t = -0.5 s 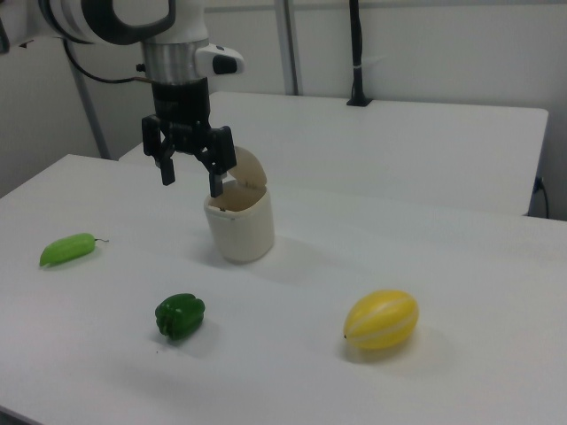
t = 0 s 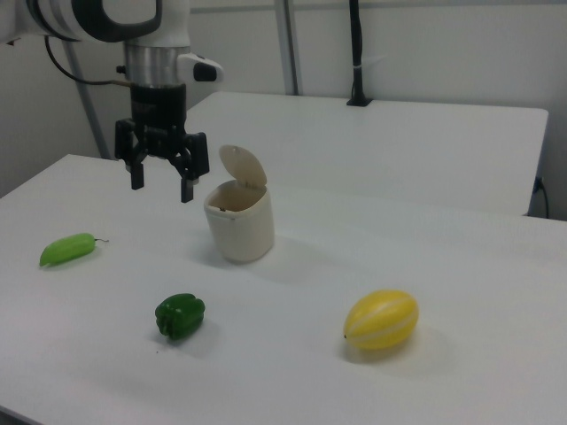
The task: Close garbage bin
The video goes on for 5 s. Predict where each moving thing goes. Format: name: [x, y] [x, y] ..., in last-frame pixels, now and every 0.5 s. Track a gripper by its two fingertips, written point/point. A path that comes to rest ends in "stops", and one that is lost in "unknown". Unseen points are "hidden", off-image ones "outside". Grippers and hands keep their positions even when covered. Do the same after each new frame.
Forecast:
cream garbage bin lid: [243, 166] [243, 166] [243, 166] [243, 166] [243, 166] [243, 166] [243, 167] [243, 167] [240, 179] [238, 191] [236, 197]
gripper: [186, 200]/[141, 188] [174, 196]/[131, 179] [171, 193]/[140, 181] [196, 174]/[195, 174] [216, 149]/[215, 149] [229, 125]/[229, 124] [242, 130]/[241, 130] [242, 147]/[242, 147] [226, 169]/[226, 169] [224, 202]/[224, 202] [225, 204]/[225, 204]

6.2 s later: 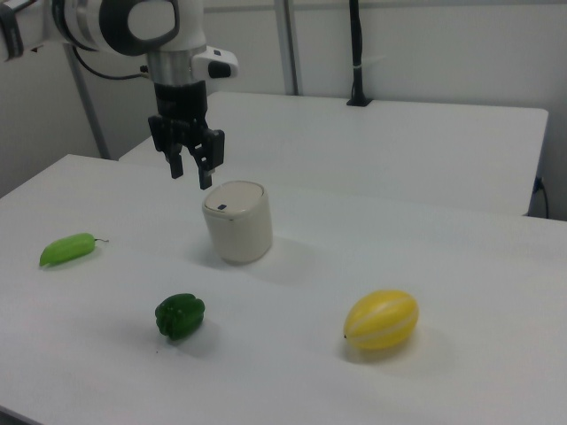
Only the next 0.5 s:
gripper: [206, 187]/[181, 178] [185, 195]/[146, 180]

